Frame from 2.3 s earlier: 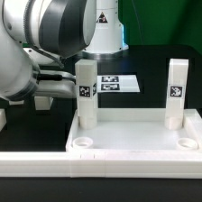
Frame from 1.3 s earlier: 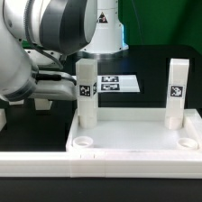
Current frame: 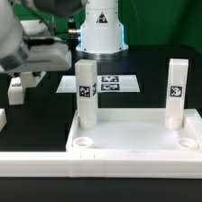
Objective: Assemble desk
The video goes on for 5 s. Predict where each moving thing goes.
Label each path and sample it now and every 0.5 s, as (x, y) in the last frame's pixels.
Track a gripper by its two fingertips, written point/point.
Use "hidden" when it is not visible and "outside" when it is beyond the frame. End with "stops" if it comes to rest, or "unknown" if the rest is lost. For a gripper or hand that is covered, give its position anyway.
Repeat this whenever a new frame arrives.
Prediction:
white desk leg: (33, 75) (30, 70) (28, 71) (26, 78) (23, 79) (39, 81) (67, 78) (90, 78) (108, 80) (125, 82) (162, 84)
gripper: (20, 76)/(33, 75) (21, 72)/(35, 71) (15, 63)/(30, 62) (16, 59)/(32, 58) (10, 56)/(27, 56) (26, 50)/(45, 50) (39, 46)/(59, 46) (93, 47)/(113, 46) (91, 43)/(112, 44) (122, 46)/(143, 46) (131, 47)/(151, 48)

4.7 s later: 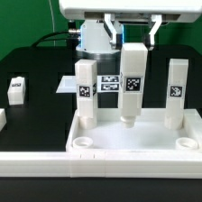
white desk leg: (132, 83) (182, 85) (186, 91) (190, 97) (195, 101) (196, 104) (193, 109) (190, 110) (188, 110) stops
white desk tabletop: (136, 133) (136, 133) (136, 133) (136, 133) (136, 133) (136, 132) (135, 132) (133, 131) stops
gripper: (122, 47)/(142, 47) (165, 48)/(186, 48) (183, 55)/outside (183, 64)/outside (186, 65)/outside (188, 67)/outside (185, 73)/outside (179, 76)/(198, 76) (169, 75)/outside (168, 62)/outside (167, 66)/outside

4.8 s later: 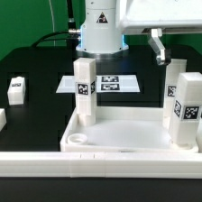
white desk leg: (188, 110) (188, 110) (188, 110) (186, 110) (185, 110) (184, 111) (183, 111) (186, 111) (189, 111) stops
white desk tabletop: (132, 131) (132, 131) (132, 131) (131, 131) (131, 130) (131, 131) (133, 131) (135, 132) stops
gripper: (170, 61)/outside (168, 76)/outside (168, 81)/outside (166, 81)/outside (175, 85)/(197, 83) (178, 85)/(198, 84) (175, 85)/(197, 86) (178, 84)/(197, 88) (184, 83)/(197, 89) (179, 80)/outside (173, 80)/outside

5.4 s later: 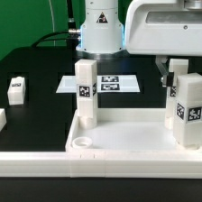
gripper: (174, 85)/outside (172, 88)/outside (184, 87)/outside (181, 87)/outside (178, 86)/(198, 90) (179, 86)/(193, 92) (179, 85)/(192, 93) (176, 81)/outside (174, 84)/outside (173, 88)/outside (172, 90)/outside

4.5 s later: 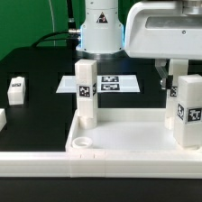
gripper: (173, 88)/outside (172, 90)/outside (184, 89)/outside (183, 89)/outside (183, 89)/outside (186, 88)/(200, 93) (185, 87)/(200, 95) (176, 85)/outside (173, 89)/outside (170, 90)/outside (181, 91)/outside

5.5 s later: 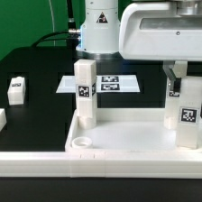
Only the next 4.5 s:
white desk leg: (189, 114) (187, 114) (189, 114) (191, 114) (191, 114) (191, 114) (190, 114) (187, 114) (184, 114) (182, 114)
gripper: (181, 91)/outside (179, 90)/(198, 94) (179, 89)/(192, 95) (176, 87)/(196, 97) (170, 83)/outside (166, 86)/outside (171, 89)/outside (181, 89)/outside (179, 88)/(200, 90) (175, 88)/(194, 92)

